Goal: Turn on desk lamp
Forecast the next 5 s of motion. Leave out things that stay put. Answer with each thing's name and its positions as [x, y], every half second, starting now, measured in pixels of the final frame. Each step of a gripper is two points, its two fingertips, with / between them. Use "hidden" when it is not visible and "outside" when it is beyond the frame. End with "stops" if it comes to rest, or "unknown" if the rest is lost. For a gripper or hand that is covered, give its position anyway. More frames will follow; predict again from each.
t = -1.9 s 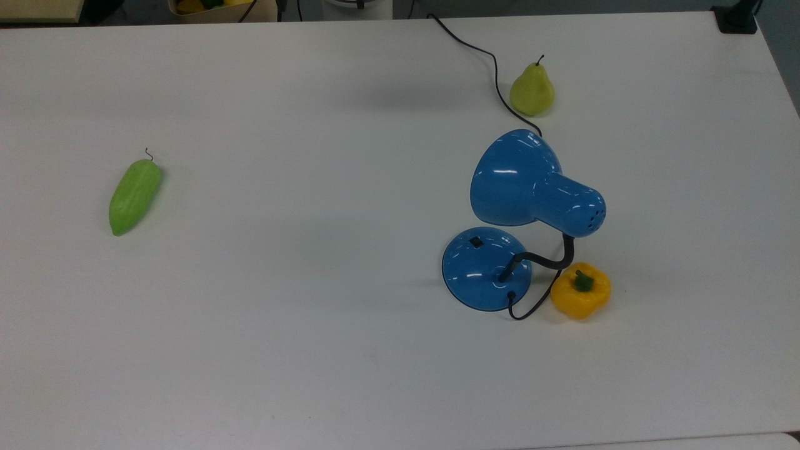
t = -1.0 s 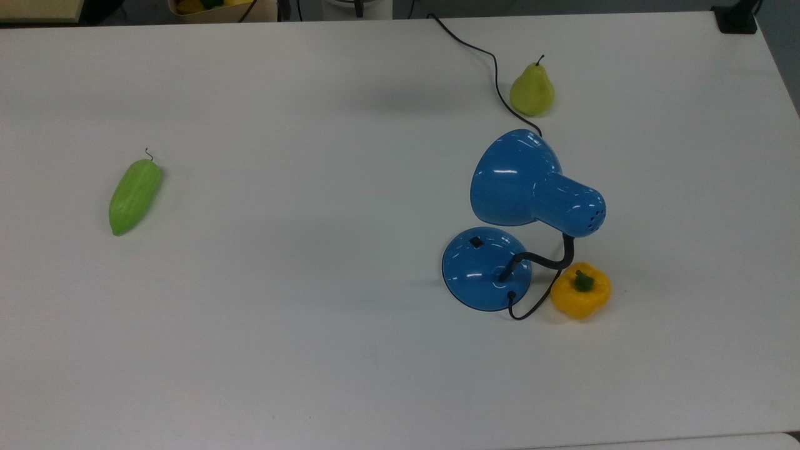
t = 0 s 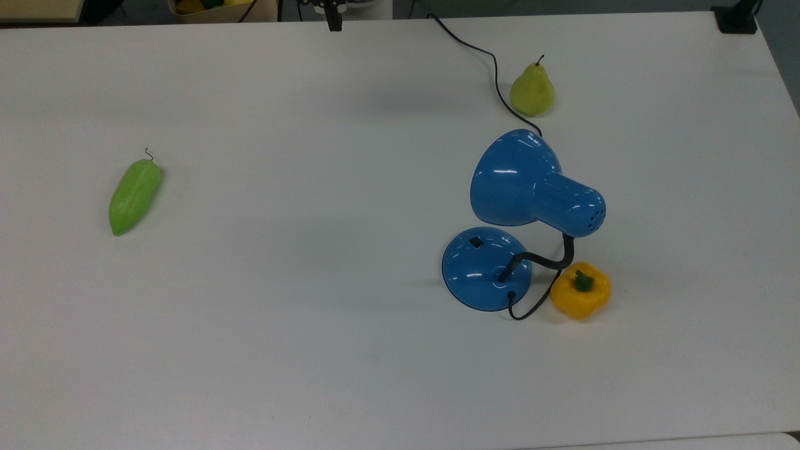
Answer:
gripper: [337, 26]/[338, 26] [363, 61]/[364, 60] [397, 146]/[398, 146] [429, 188]/[429, 188] [458, 223]/[459, 222] [469, 236]/[469, 235] [476, 241]/[477, 241] stops

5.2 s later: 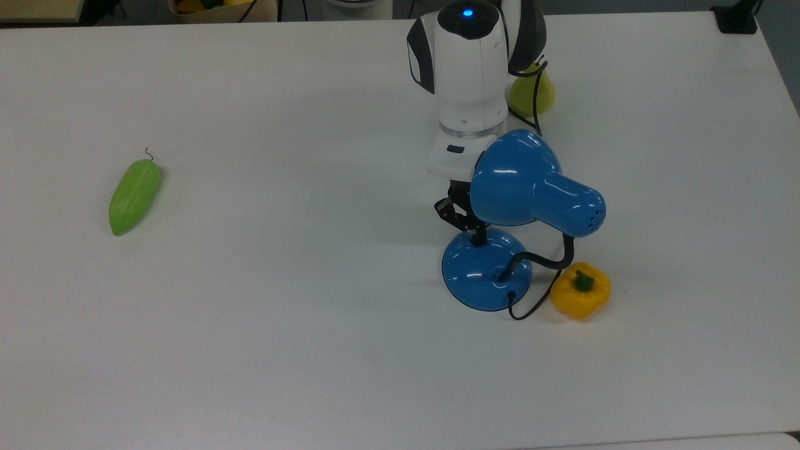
gripper: [481, 245]/[481, 244] [480, 245]/[481, 245] [480, 245]/[481, 245] [480, 245]/[481, 245] [480, 246]/[481, 246] [480, 246]/[481, 245] [473, 231]/[474, 231] [471, 223]/[472, 223] [474, 231]/[475, 231] [477, 243]/[478, 243] [481, 248]/[482, 248]

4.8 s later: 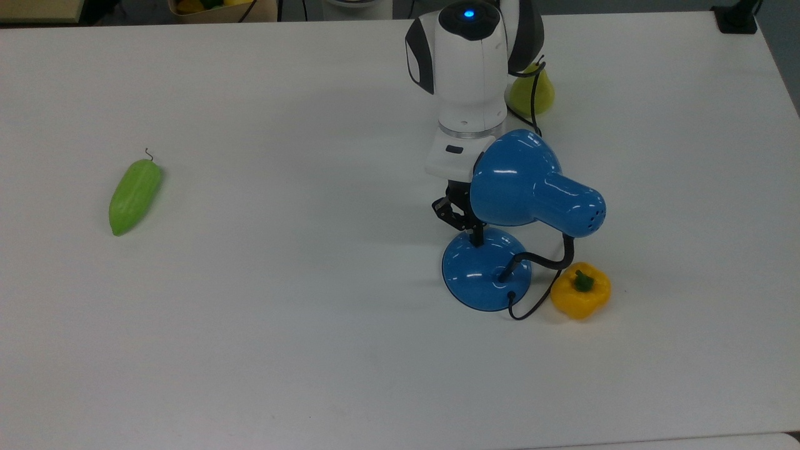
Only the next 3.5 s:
gripper: [478, 244]/[478, 244] [482, 249]/[482, 249] [483, 248]/[483, 248] [460, 198]/[466, 196] [429, 125]/[475, 114] [394, 50]/[453, 39] outside [303, 19]/[371, 18]

